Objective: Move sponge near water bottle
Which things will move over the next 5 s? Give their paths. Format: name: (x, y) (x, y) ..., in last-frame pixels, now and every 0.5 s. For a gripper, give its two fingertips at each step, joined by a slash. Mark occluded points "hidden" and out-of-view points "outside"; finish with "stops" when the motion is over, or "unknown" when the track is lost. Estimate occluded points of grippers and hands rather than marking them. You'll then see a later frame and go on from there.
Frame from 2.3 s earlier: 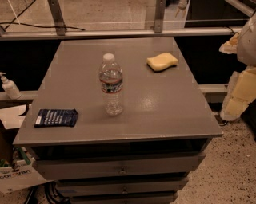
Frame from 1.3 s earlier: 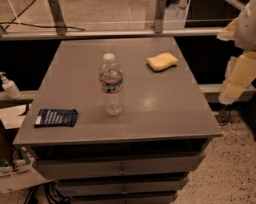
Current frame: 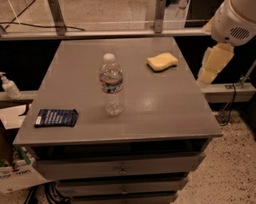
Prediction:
robot gripper: (202, 29)/(201, 85) (198, 26)/(190, 74) (195, 27)/(182, 68) (193, 32)/(178, 69) (191, 36)/(176, 70) (190, 38)/(174, 70) (188, 40)/(171, 70) (185, 41)/(168, 70) (182, 43)/(165, 71) (179, 45)/(162, 72) (172, 52)/(161, 72)

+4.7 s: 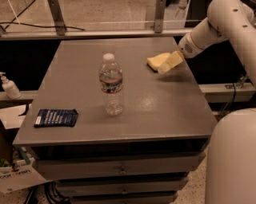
yellow sponge: (162, 62) (162, 61) (162, 61) (166, 61) (169, 65) (171, 72) (172, 82) (167, 90) (157, 98) (144, 106) (132, 111)
robot gripper: (178, 45)/(160, 73) (169, 55)/(161, 71) (166, 59)/(162, 70) (170, 58)/(167, 70) (174, 62)/(171, 74) (176, 68)/(175, 82) (176, 76)/(177, 92) (172, 84)/(173, 102) (163, 89)/(165, 110) (151, 94)/(155, 119) (138, 98)/(143, 123)

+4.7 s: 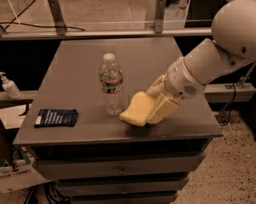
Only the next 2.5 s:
yellow sponge: (139, 109) (129, 112) (126, 108) (128, 102) (132, 99) (134, 97)
clear water bottle: (112, 86) (109, 85) (108, 83) (106, 82) stops
robot gripper: (146, 97)/(150, 122) (134, 98)/(140, 123) (131, 93)/(137, 118) (134, 83)/(140, 111) (140, 69)/(149, 106) (144, 60)/(154, 102)

